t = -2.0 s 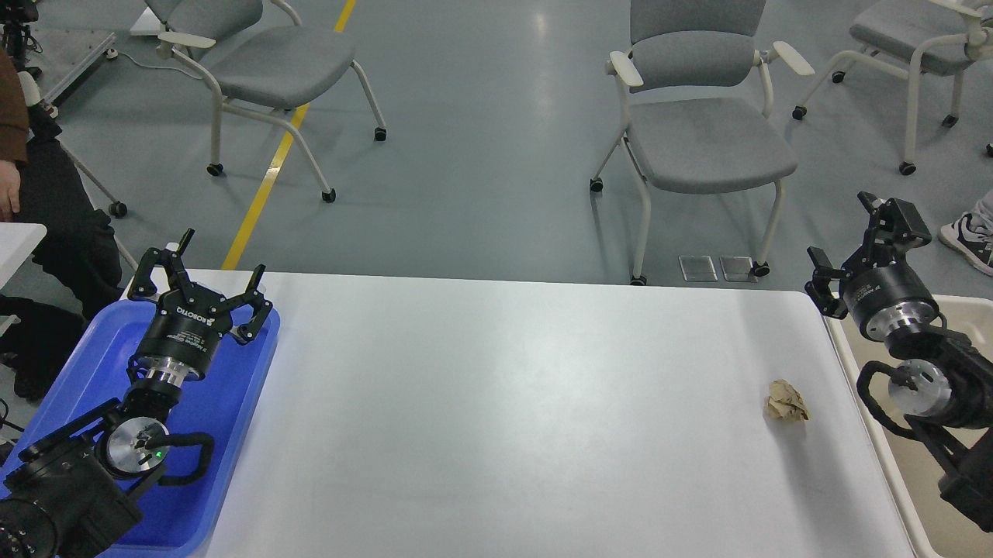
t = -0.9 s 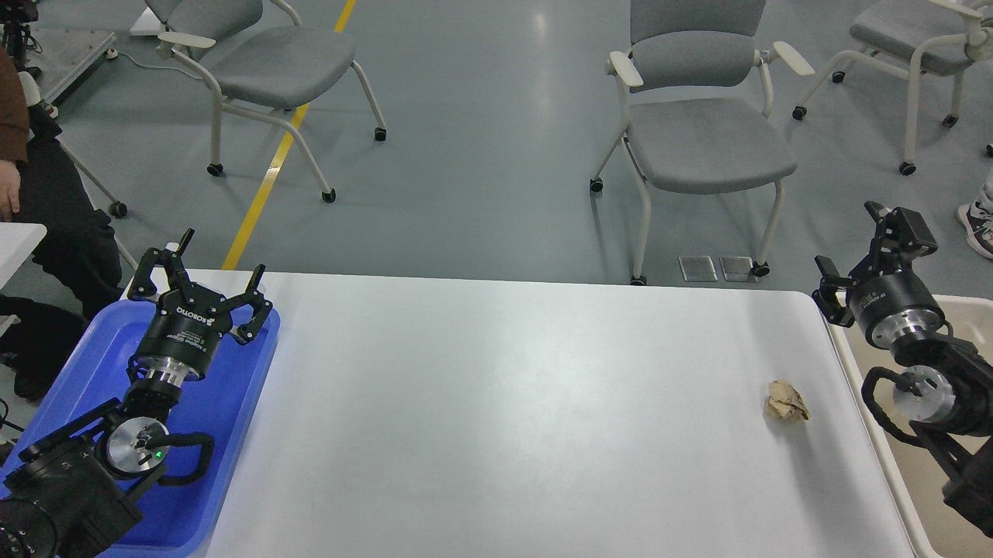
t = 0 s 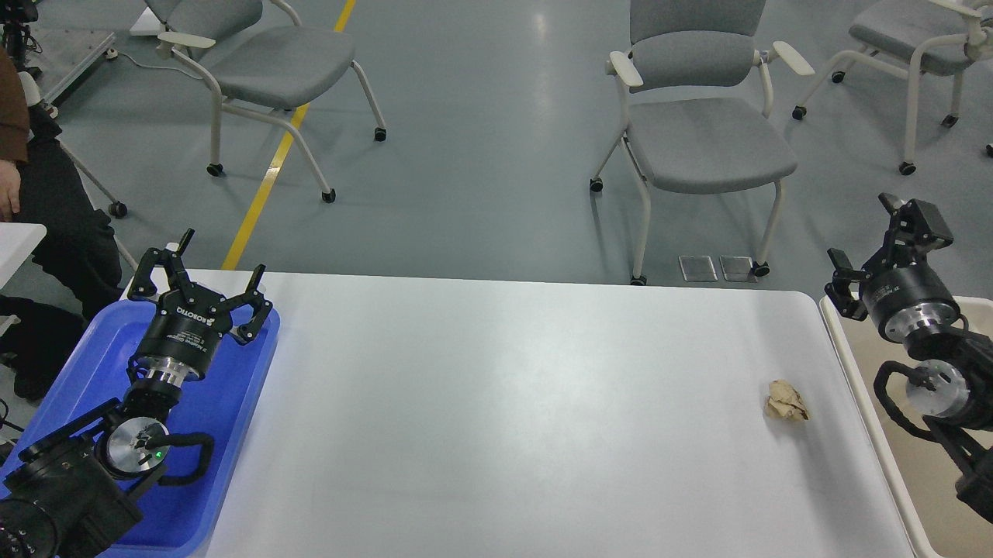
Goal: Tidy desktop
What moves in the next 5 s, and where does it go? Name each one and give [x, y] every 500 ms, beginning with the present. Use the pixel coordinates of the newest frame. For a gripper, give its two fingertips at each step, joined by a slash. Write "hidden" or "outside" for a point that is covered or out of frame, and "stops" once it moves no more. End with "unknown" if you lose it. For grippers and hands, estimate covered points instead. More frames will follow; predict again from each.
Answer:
robot's right gripper: [900, 192]/[850, 241] [898, 177]/[858, 230] [811, 208]/[839, 246] [767, 303]/[820, 288] [745, 349]/[791, 320] [735, 385]/[779, 355] [738, 400]/[782, 371] [741, 402]/[785, 373] [744, 400]/[782, 375] [749, 398]/[775, 381] [767, 392]/[767, 392]

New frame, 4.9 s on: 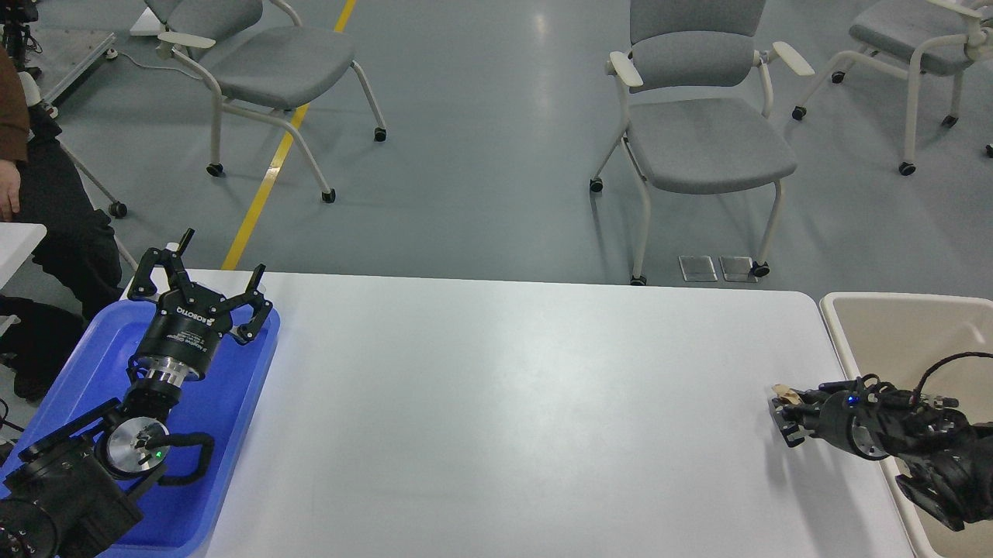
crumpled brown paper ball: [790, 400] [792, 382] [796, 334] [811, 245] [885, 154] hidden hidden hidden [940, 412] [916, 429] hidden
robot's right gripper: [764, 394]/[769, 391] [772, 372]/[772, 372] [774, 319]/[774, 319] [791, 222]/[791, 222] [875, 112]/[875, 112] outside outside outside [972, 381]/[972, 381] [946, 378]/[966, 421] [937, 367]/[963, 424]

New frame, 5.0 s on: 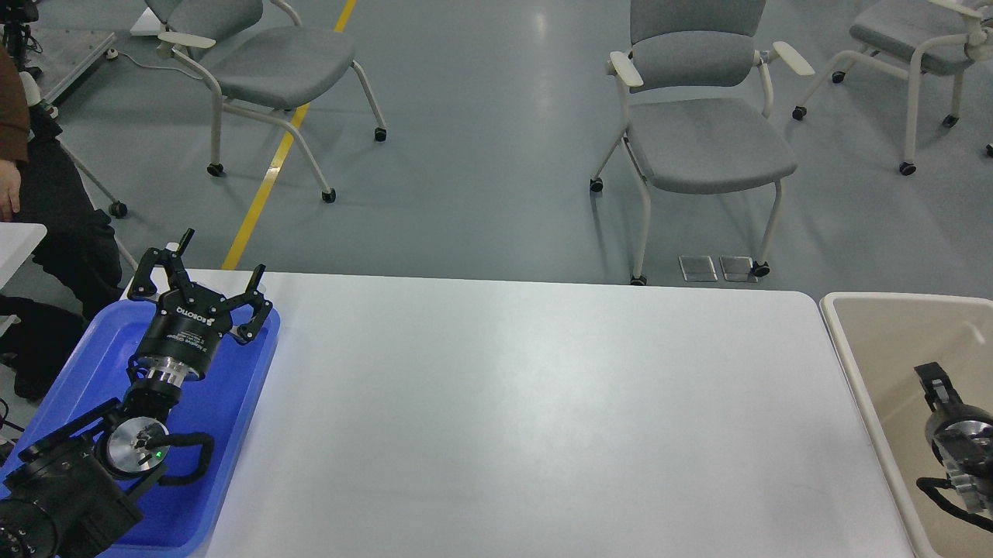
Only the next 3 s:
robot's right gripper: [937, 367]/[964, 425] [945, 275]/[959, 333] [947, 142]/[939, 204] [935, 31]/[891, 98] [915, 57]/[857, 116] [861, 147]/[807, 193] [835, 214]/[786, 254]

